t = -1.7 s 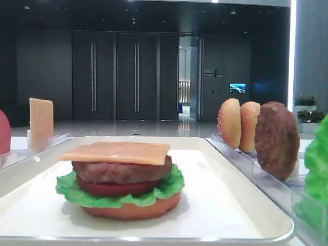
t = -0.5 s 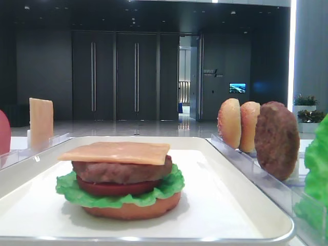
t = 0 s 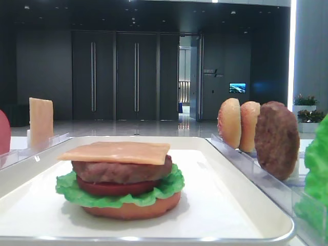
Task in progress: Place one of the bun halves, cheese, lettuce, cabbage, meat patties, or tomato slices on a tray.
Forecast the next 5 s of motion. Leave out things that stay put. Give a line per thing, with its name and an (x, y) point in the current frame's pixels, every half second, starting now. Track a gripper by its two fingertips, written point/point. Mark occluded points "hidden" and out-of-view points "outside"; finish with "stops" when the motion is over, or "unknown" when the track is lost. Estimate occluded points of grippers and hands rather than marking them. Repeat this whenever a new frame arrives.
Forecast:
robot's right gripper: outside outside (320, 52)/outside (295, 59)/outside (227, 55)/(264, 63) (200, 62)/(235, 72) (205, 79)/(238, 87) (202, 88)/(235, 97) (200, 96)/(232, 105) (202, 97)/(235, 106) (203, 102)/(236, 109)

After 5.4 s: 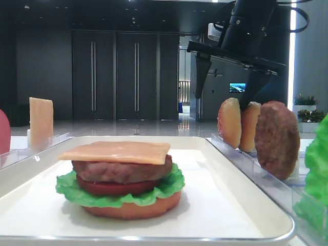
sesame bun half: (230, 124) (230, 124) (229, 123) (230, 115) (232, 96) (229, 70) (203, 23) (180, 18) (155, 23) (123, 45) (122, 95)
robot's right gripper: (205, 103)/(236, 110) (213, 107)/(237, 111) (223, 111)/(235, 113) (224, 112)/(235, 113) (224, 97)/(235, 99) (222, 51)/(233, 55) outside/(213, 2) outside outside/(184, 9) (133, 10)/(142, 34) (136, 65)/(145, 85)

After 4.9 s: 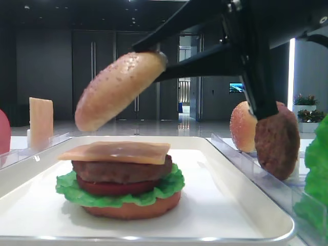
sesame bun half: (120, 91) (128, 106) (123, 98) (113, 90) (110, 91) (108, 106) (106, 115) (106, 118) (119, 130) (124, 137) (125, 138)
robot's right gripper: (133, 55)/(143, 76) (139, 72)/(149, 91) (134, 60)/(143, 80) (127, 54)/(136, 74) (122, 56)/(131, 75) (120, 77)/(129, 95) (119, 80)/(129, 98) (121, 84)/(132, 102) (128, 95)/(151, 129) (135, 102)/(170, 143) (149, 45)/(184, 85)

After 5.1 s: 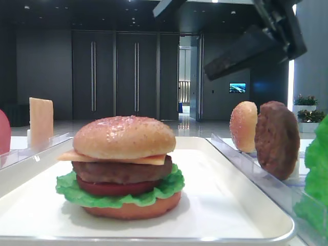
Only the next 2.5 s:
robot's right gripper: (163, 29)/(198, 69) outside outside stops

